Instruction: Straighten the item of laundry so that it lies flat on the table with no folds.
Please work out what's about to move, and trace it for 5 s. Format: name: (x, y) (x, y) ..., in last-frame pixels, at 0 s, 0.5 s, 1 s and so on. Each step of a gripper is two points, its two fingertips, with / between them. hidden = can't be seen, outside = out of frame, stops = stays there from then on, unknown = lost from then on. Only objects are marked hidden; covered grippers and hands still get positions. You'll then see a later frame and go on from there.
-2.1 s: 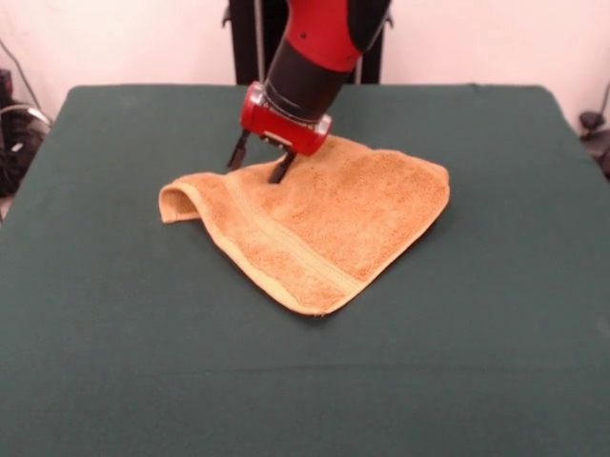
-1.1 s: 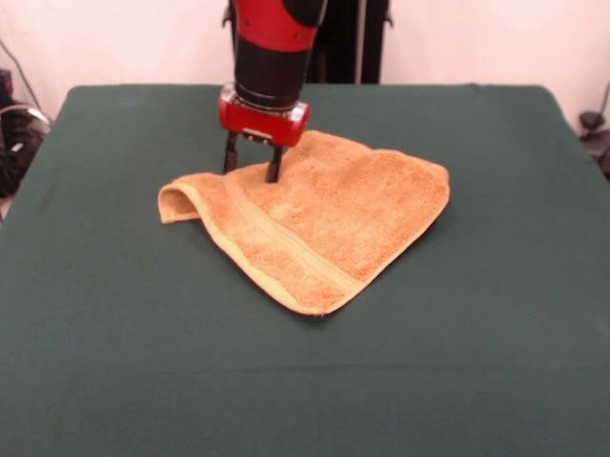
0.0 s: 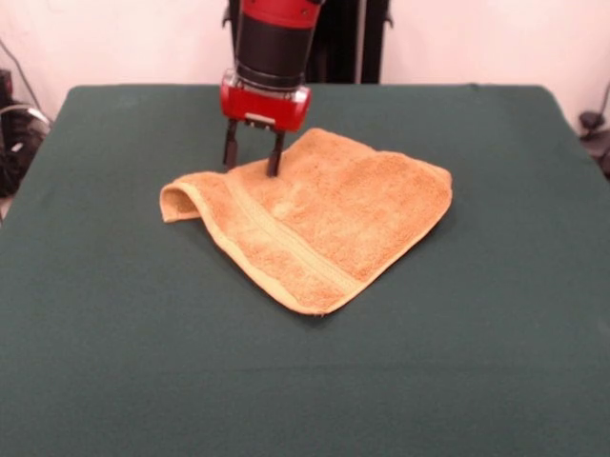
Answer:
gripper: (274, 184)/(243, 176) (264, 156)/(232, 148) (292, 139)/(258, 131) (359, 163)/(326, 159) (363, 187)/(332, 182) (363, 190)/(332, 184) stops

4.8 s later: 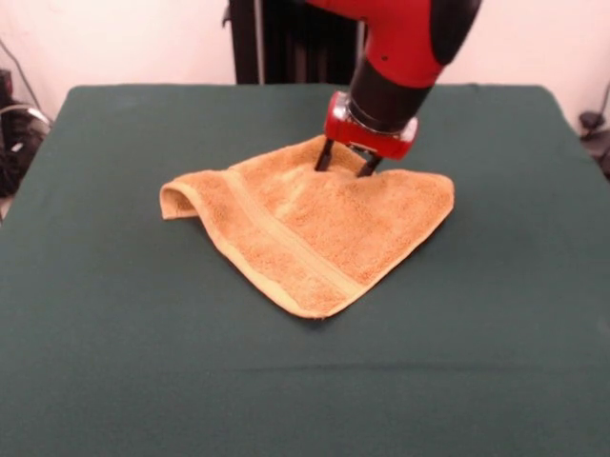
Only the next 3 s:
orange towel: (314, 220) (314, 220) (314, 220) (314, 220) (315, 223) (324, 242) (336, 267)
gripper: (362, 193)/(332, 183) (362, 194)/(332, 184) (362, 194)/(333, 183) (362, 194)/(333, 183) (363, 194)/(335, 181) (385, 214)/(356, 198) (423, 261)/(389, 243)

